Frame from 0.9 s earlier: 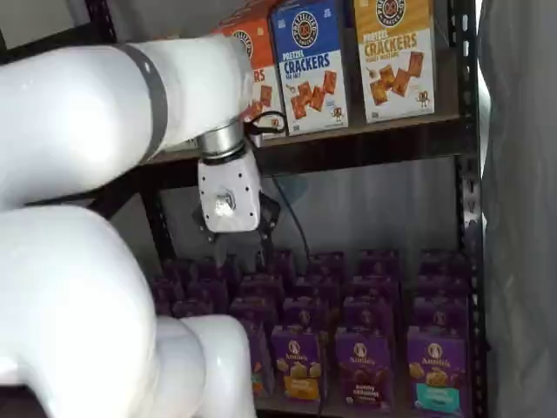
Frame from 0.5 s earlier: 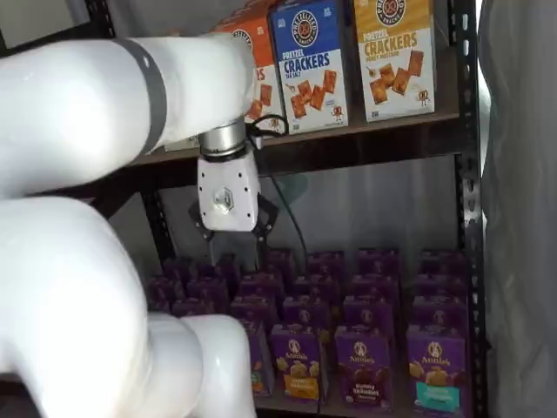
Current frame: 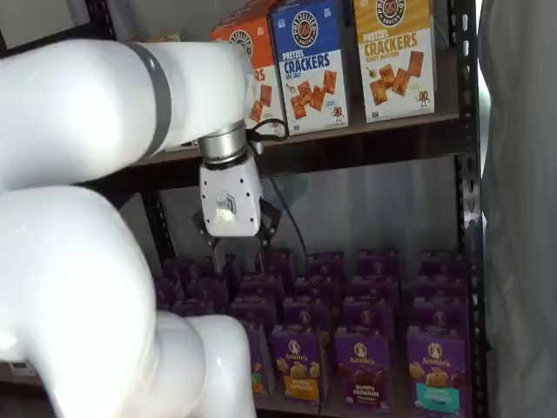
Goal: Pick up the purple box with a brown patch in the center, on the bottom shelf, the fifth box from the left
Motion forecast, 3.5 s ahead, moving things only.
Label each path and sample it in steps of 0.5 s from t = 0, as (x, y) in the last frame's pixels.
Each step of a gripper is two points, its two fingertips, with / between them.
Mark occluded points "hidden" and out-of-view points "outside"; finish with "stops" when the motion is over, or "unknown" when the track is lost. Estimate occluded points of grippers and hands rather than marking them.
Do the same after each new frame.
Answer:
gripper: (223, 264)/(266, 264) (231, 283)/(273, 284) (242, 306)/(283, 309) (255, 325)/(295, 327) (271, 342)/(309, 344) (283, 353)/(321, 354) (290, 355)/(326, 357) (302, 344)/(337, 346)

